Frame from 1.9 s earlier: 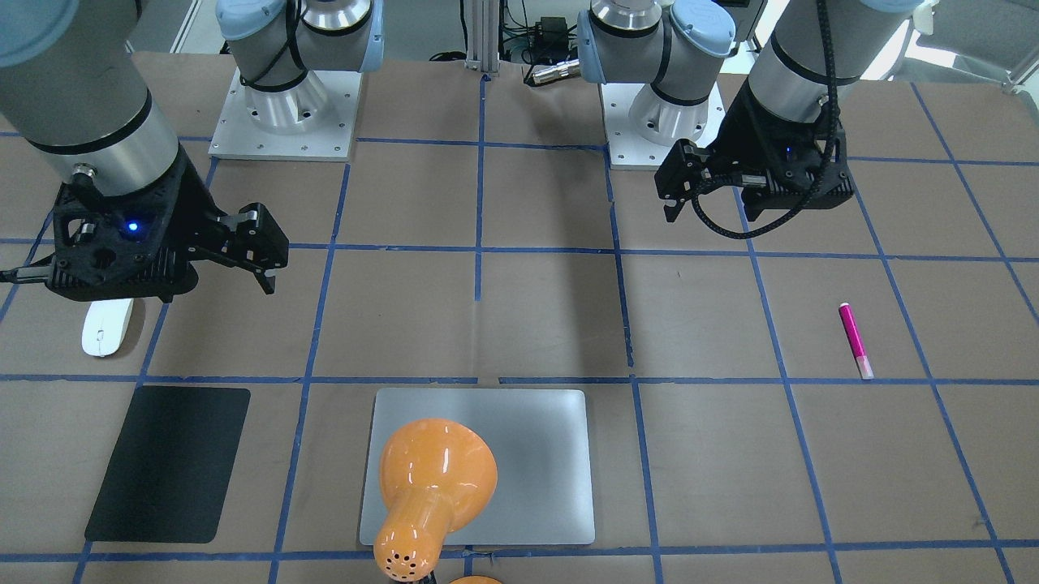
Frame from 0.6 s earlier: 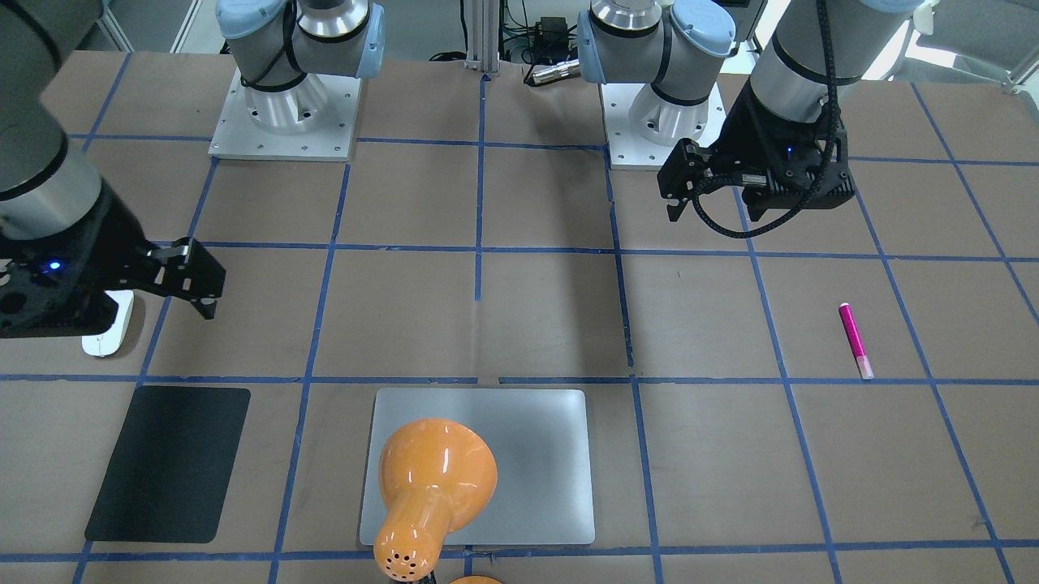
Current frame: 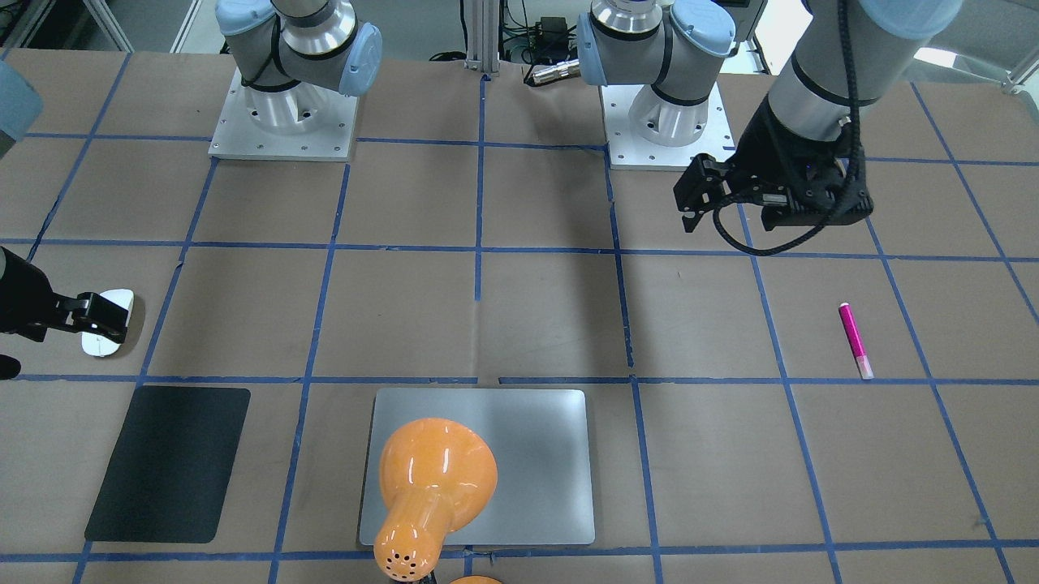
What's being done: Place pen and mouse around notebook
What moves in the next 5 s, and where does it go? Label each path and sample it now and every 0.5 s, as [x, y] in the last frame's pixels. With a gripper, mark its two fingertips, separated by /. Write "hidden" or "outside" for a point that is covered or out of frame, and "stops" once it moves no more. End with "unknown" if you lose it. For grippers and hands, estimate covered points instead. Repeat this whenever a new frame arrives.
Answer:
white computer mouse: [107, 323] [107, 323] [107, 323] [107, 323] [116, 349] [131, 397] [147, 445] [170, 456] [178, 459] stops
pink pen: [856, 341] [856, 341] [856, 341] [856, 341] [856, 341] [856, 341] [856, 341] [856, 341] [860, 338] [864, 349] [824, 353]
robot's left gripper: [761, 226]/[689, 227] [841, 250]/[778, 255] [895, 284]/[840, 281] [896, 308]/[844, 302] [881, 322]/[832, 317] [878, 334]/[830, 331] [866, 337]/[842, 336] [861, 337]/[843, 337] [859, 335]/[850, 335] [885, 341]/[876, 342] [827, 348]/[817, 352]
robot's right gripper: [123, 336]/[48, 334] [140, 331]/[74, 333] [138, 322]/[74, 326] [142, 322]/[80, 328] [120, 329]/[78, 333] [109, 367]/[63, 370] [162, 451]/[117, 450] [194, 463]/[151, 461] [192, 468]/[127, 466] [173, 406]/[90, 406] [214, 318]/[125, 319]

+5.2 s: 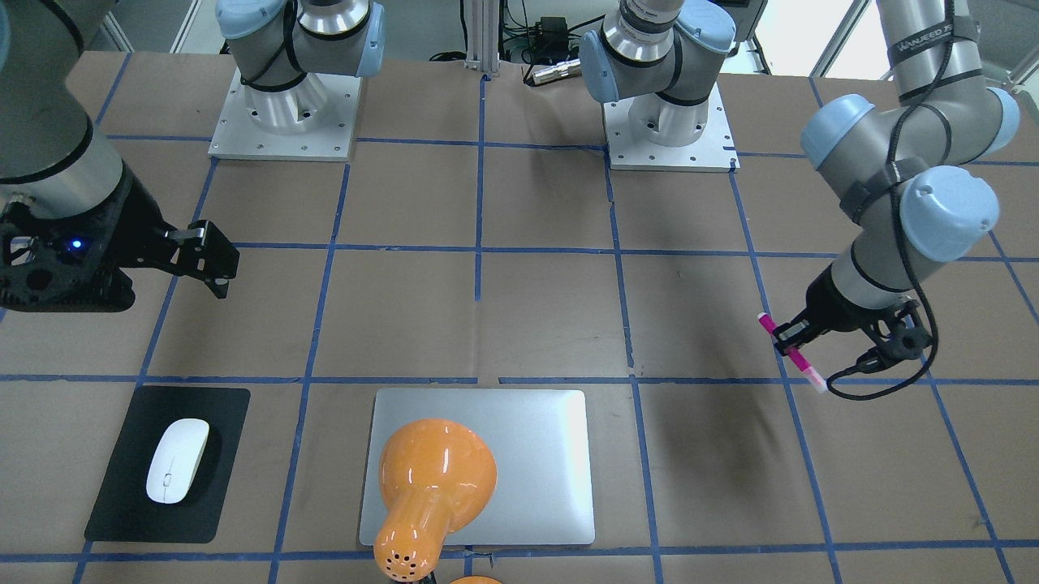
pink pen: [791, 352] [668, 346] [575, 335] [524, 326] [503, 330] [483, 334] stops
robot's left gripper: [788, 346]/[779, 351] [663, 344]/[656, 350] [568, 327]/[562, 335] [511, 318]/[506, 327] [490, 331]/[486, 340] [481, 329]/[477, 338] [476, 326]/[473, 335] [475, 324]/[472, 333] [475, 320]/[471, 332] [487, 302]/[464, 345] [538, 312]/[494, 349]
robot's right gripper: [224, 293]/[136, 294] [263, 272]/[182, 275] [258, 268]/[175, 267] [258, 269]/[175, 266] [258, 270]/[176, 268] [256, 273]/[172, 271] stops

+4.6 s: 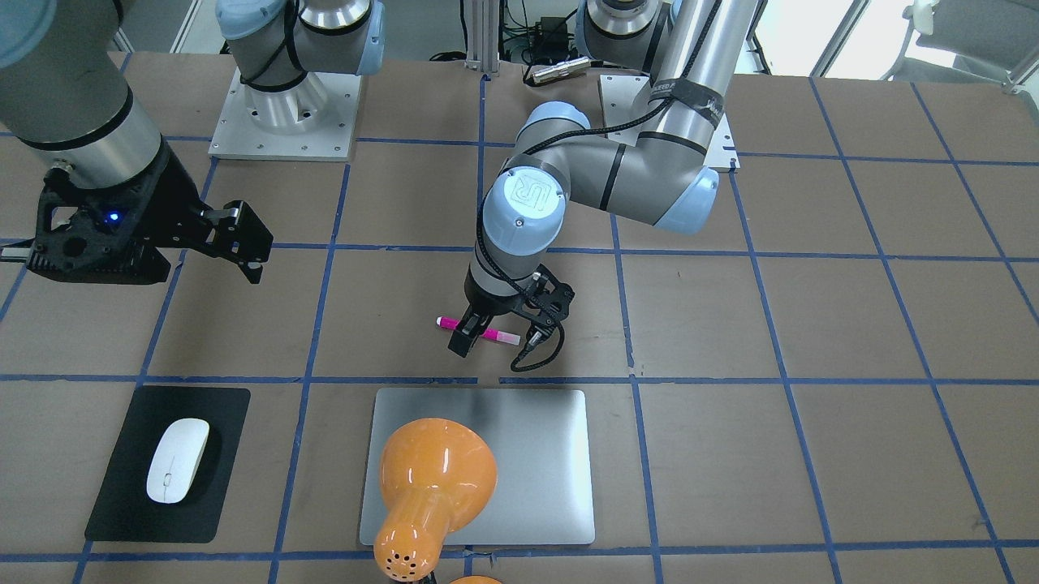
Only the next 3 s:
robot's left gripper: [495, 302]/[466, 346] [557, 315]/[509, 349] [636, 316]/[578, 339] [722, 306]/[655, 317] [754, 266]/[683, 268] [754, 247]/[683, 249] [752, 245]/[682, 246]

